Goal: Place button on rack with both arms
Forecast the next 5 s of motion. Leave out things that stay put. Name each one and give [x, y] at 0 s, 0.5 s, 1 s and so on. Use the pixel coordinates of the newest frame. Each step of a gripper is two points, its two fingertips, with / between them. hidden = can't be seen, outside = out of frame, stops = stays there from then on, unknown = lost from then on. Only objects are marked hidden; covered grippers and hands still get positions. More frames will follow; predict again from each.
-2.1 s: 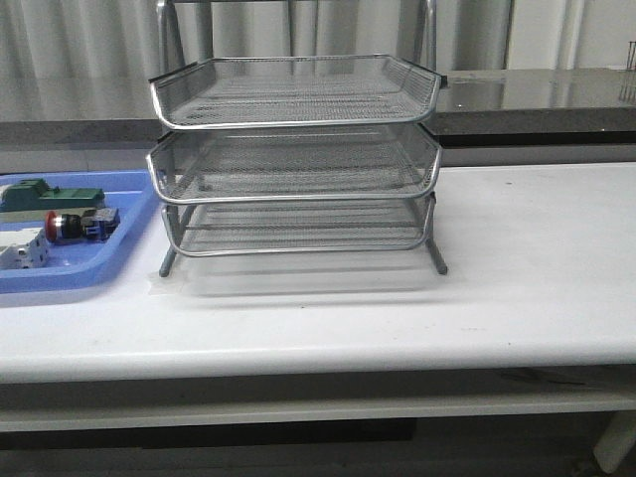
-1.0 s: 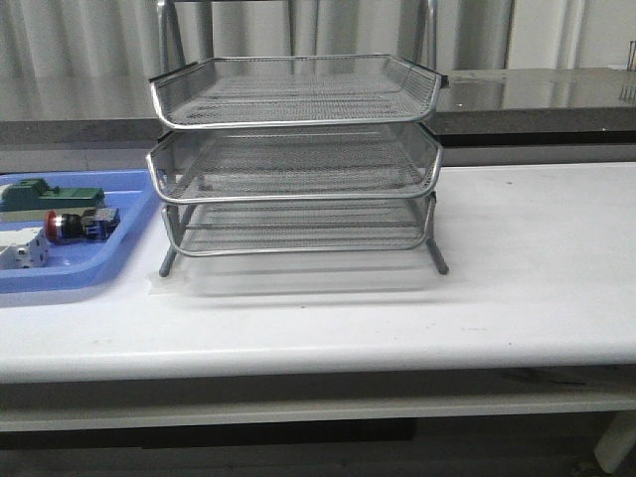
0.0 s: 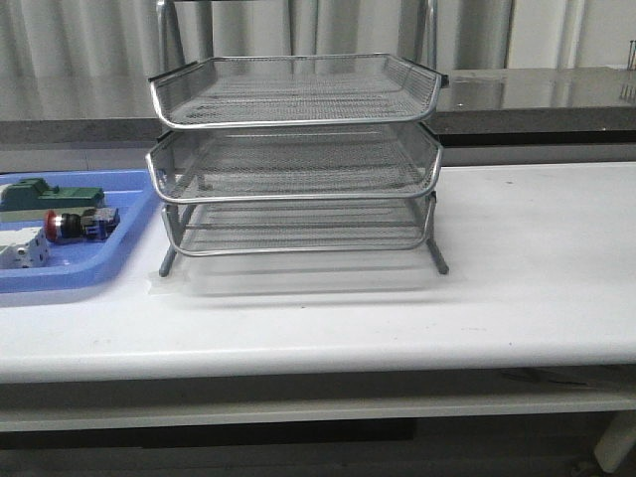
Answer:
silver mesh rack tray: [295, 162] [295, 162] [295, 162] [295, 162] [295, 162] [295, 162] [295, 163] [294, 164] [292, 175] [289, 189] [288, 200]
robot's right gripper: outside outside [613, 79]/outside [494, 146]/[528, 183] [436, 154]/[459, 189] [411, 159]/[432, 193] [391, 177]/[403, 195] [391, 183]/[400, 197] [391, 221]/[399, 235] [399, 258]/[407, 274] [411, 268]/[420, 285]

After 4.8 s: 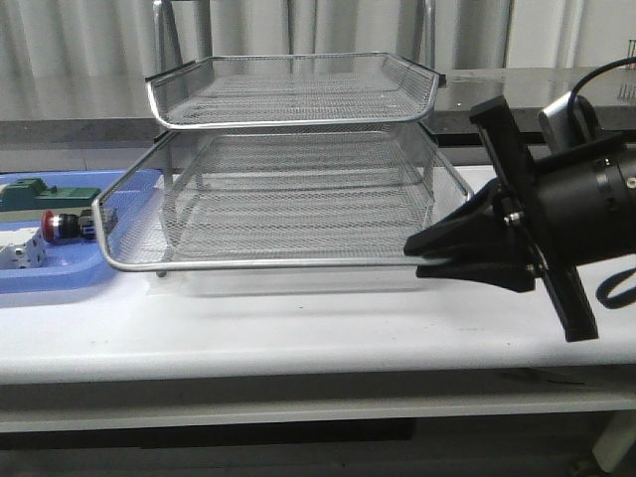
robot's right gripper: [411, 264]/[419, 280] [407, 271]/[427, 306] [399, 245]/[441, 309] [488, 262]/[552, 312] outside outside outside outside stops

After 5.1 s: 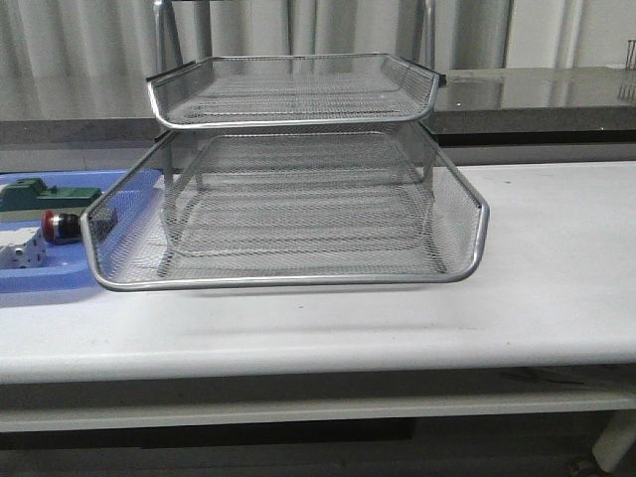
red-capped push button: [81, 225] [81, 225] [81, 225] [81, 225] [81, 225] [81, 225] [81, 225] [81, 225] [79, 206] [71, 152] [62, 65]
robot's left gripper: outside outside outside outside [33, 110]/[67, 132] [55, 173]/[83, 194] [66, 202]/[90, 226] [73, 222]/[94, 246] [78, 222]/[90, 236] [67, 153]/[80, 164] [42, 47]/[61, 57]

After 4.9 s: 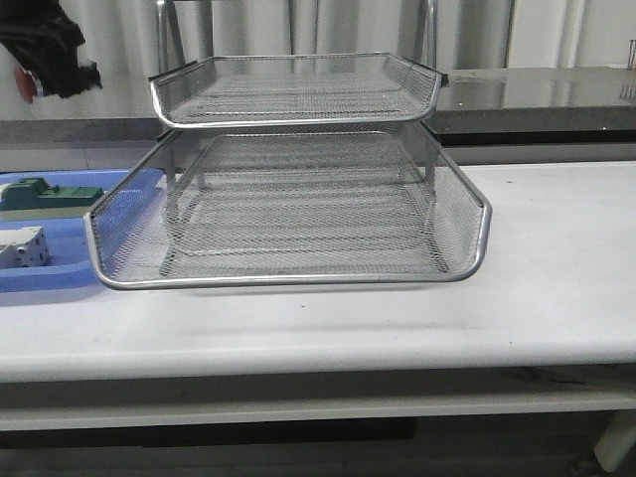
red-capped push button: [58, 81] [81, 2] [150, 67] [219, 131] [274, 184] [272, 193] [270, 201] stops
robot's left gripper: [46, 75]/[65, 85] outside [141, 2]/[160, 12] [245, 100]/[262, 113] [282, 189]/[298, 205] [279, 182]/[307, 209] [279, 108]/[312, 128] outside outside outside outside

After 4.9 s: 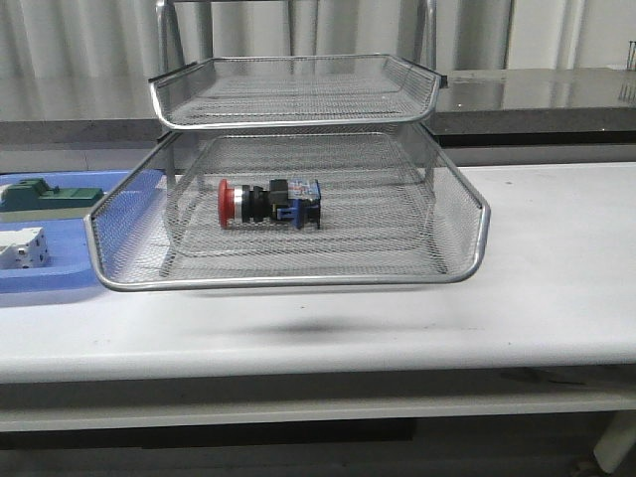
red-capped push button: [269, 203] [269, 203] [269, 203] [269, 203] [269, 203] [269, 203] [269, 203] [271, 200] [274, 192] [280, 160] [281, 153]
silver mesh rack tray: [288, 206] [288, 206] [288, 206] [288, 206] [288, 206] [288, 206] [288, 206] [290, 204] [293, 197] [296, 169] [296, 161]
robot's right gripper: outside outside outside outside outside outside [443, 298]/[443, 298] [344, 365]/[344, 365] [298, 317]/[298, 317] [321, 237]/[321, 237] [338, 218]/[338, 218]

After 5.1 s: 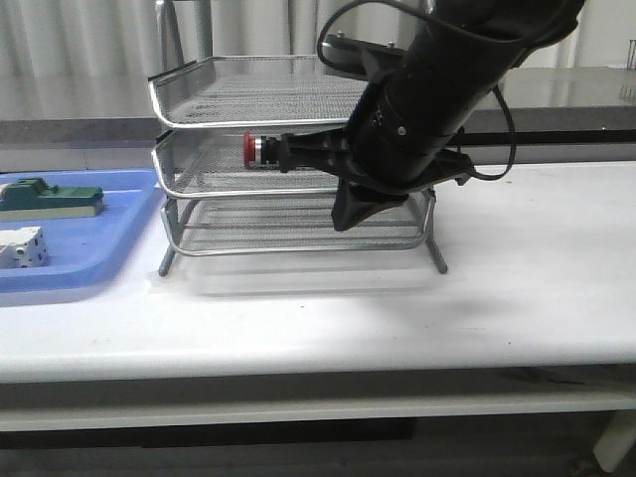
robot's right gripper: [340, 221]/[340, 221] [365, 159]/[365, 159] [570, 70]/[570, 70] outside outside outside outside outside outside stops

